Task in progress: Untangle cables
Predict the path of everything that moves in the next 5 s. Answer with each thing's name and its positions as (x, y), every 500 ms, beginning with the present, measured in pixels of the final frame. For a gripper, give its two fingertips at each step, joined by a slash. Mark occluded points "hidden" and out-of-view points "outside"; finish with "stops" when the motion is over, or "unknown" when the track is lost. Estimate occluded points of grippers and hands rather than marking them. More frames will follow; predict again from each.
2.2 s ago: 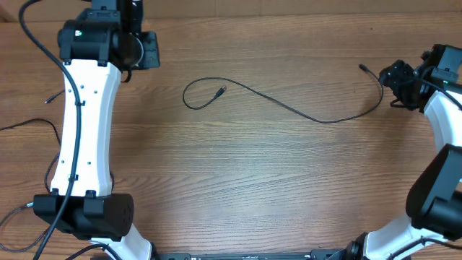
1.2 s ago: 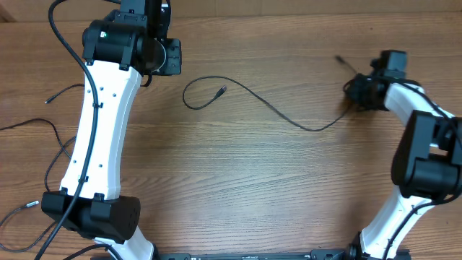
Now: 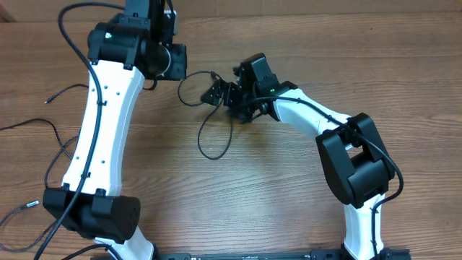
black USB cable: (211, 112) (216, 113) (220, 113) (220, 113) (212, 106) (192, 89) (126, 86) (16, 103) (19, 106) stops
robot's left gripper: (173, 69)/(180, 69) (195, 88)/(203, 89) (208, 111)/(226, 114) (199, 120)/(215, 125) (201, 129)/(213, 133) (199, 127)/(199, 127) outside outside (67, 23)/(88, 17) (152, 39)/(194, 41) (172, 41)/(213, 46)
robot's right gripper: (204, 99)/(227, 112) (266, 94)/(290, 113) (295, 105)/(321, 123) (294, 115)/(320, 132) (294, 115)/(320, 132) (293, 115)/(320, 131) (294, 115)/(321, 132) (294, 115)/(321, 131) (296, 120)/(322, 134) (318, 78)/(357, 91) (369, 103)/(416, 112)

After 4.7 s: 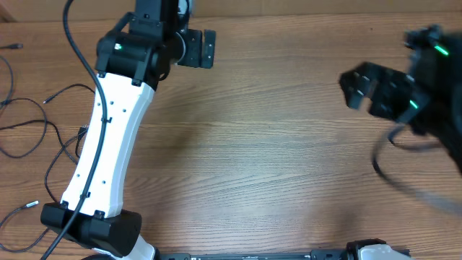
robot's left gripper: (169, 41)/(210, 45) (172, 41)/(213, 46) (172, 41)/(213, 46) (172, 41)/(213, 46) (172, 41)/(213, 46) (172, 41)/(213, 46) (172, 41)/(213, 46) (171, 49)/(212, 55) (146, 63)/(188, 64) (141, 107)/(180, 105) (176, 153)/(206, 154)
robot's right gripper: (345, 81)/(389, 93) (376, 114)/(424, 121) (405, 98)/(456, 103) (381, 96)/(424, 95) (347, 125)/(382, 122) (331, 143)/(360, 142) (327, 146)/(355, 146) stops

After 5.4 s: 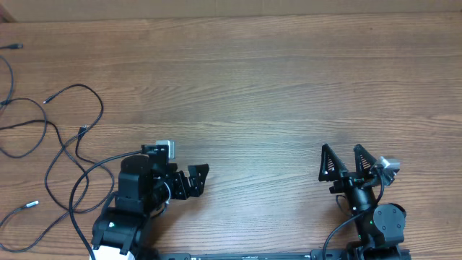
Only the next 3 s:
robot's left gripper: (178, 167)/(207, 167) (164, 143)/(198, 154) (149, 152)/(184, 161) (144, 150)/(181, 158) stops

